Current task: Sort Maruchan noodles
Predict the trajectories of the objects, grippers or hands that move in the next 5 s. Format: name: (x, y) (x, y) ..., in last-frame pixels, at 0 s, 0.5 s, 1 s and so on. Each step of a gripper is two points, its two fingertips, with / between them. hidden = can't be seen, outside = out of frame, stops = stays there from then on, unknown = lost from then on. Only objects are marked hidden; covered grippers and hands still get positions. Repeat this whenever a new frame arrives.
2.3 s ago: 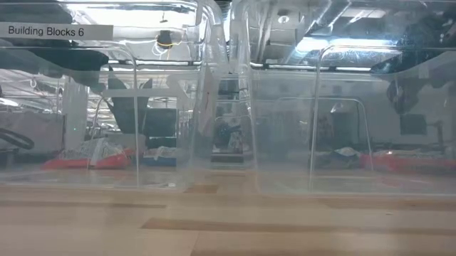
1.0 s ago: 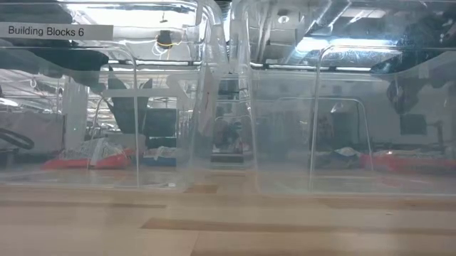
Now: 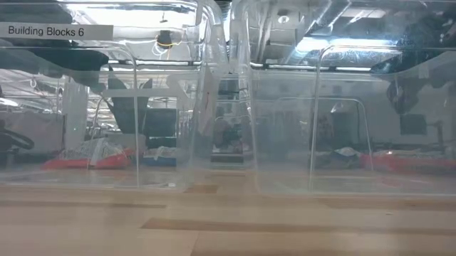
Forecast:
red noodle packet: (90, 155) (90, 155) (90, 155) (90, 155) (90, 155) (90, 155) (90, 155) (90, 155) (89, 154) (89, 152) (112, 115)
robot's left gripper: (105, 61)/(105, 61) (105, 61)/(105, 61) (105, 61)/(105, 61) (105, 61)/(105, 61) (105, 61)/(105, 61) (131, 35)/(131, 32) (116, 89)/(127, 86) (97, 125)/(113, 123) (98, 147)/(115, 143) (102, 146)/(106, 146) (127, 107)/(127, 107)

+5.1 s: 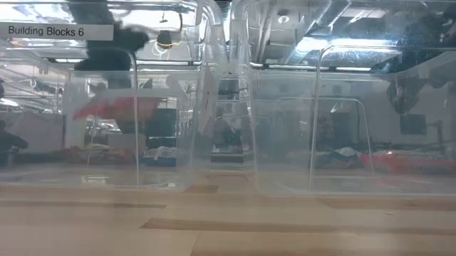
red noodle packet: (118, 106) (160, 99) (203, 91) (237, 91) (237, 122) (237, 152) stops
robot's left gripper: (132, 91)/(132, 91) (200, 19)/(200, 19) (242, 54)/(242, 54) (230, 66)/(232, 63) (199, 16)/(199, 5) (152, 11)/outside (147, 0)/outside stops
robot's right gripper: (373, 74)/(371, 77) (373, 74)/(371, 78) (373, 74)/(371, 77) (373, 74)/(371, 78) (373, 74)/(371, 77) (374, 74)/(372, 77) (360, 61)/(359, 64) (354, 41)/(354, 44) (325, 47)/(326, 49) (323, 124)/(337, 127) (320, 157)/(338, 156)

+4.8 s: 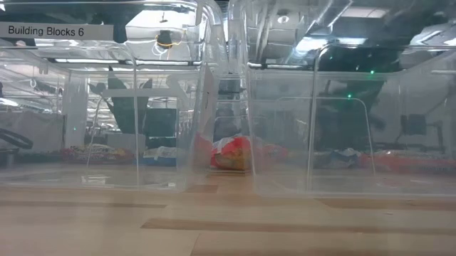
blue Maruchan ramen packet: (328, 159) (328, 159) (336, 117) (347, 44) (342, 16) (329, 12) (366, 134) (376, 165) stops
robot's left gripper: (147, 1)/outside (147, 2)/outside (147, 2)/outside (147, 2)/outside (148, 3)/outside (148, 4)/outside (149, 5)/outside (145, 6)/outside (138, 4)/outside (141, 38)/(142, 28) (107, 106)/(117, 105)
robot's right gripper: (320, 148)/(338, 149) (330, 163)/(340, 161) (328, 129)/(328, 129) (321, 12)/(321, 12) outside outside outside (285, 29)/(292, 38) (291, 6)/(293, 19) outside/(286, 17) (289, 1)/(286, 19)

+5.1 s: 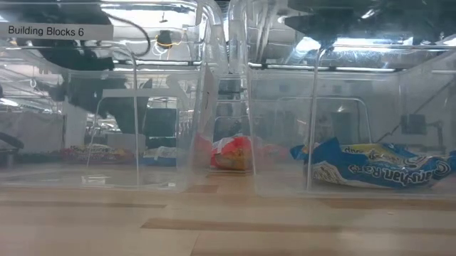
robot's left gripper: (107, 114)/(117, 115) (95, 136)/(105, 139) (90, 145)/(99, 149) (92, 150)/(92, 150) (105, 126)/(105, 126) (101, 119)/(102, 119) (91, 126)/(100, 128) (85, 131)/(101, 136) (87, 143)/(103, 149) (86, 152)/(98, 158) (87, 151)/(87, 151)

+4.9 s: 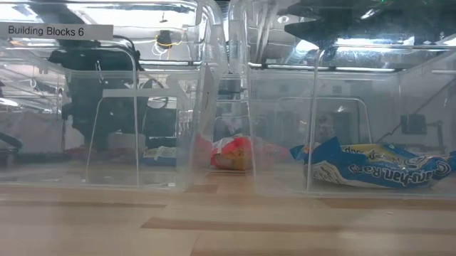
maroon and yellow noodle packet: (97, 154) (93, 132) (121, 96) (132, 58) (109, 21) (72, 94) (54, 152) stops
robot's left gripper: (87, 155)/(87, 155) (98, 123)/(98, 123) (119, 91)/(119, 91) (145, 40)/(145, 40) outside outside outside (133, 22)/(133, 17) (130, 18)/(126, 11) stops
robot's right gripper: (288, 10)/(286, 29) (288, 13)/(286, 31) (288, 14)/(286, 32) (288, 15)/(286, 32) (288, 15)/(286, 32) (288, 15)/(286, 32) (286, 14)/(287, 31) (288, 26)/(293, 40) (289, 38)/(297, 51) (327, 108)/(343, 109) (336, 146)/(353, 147)

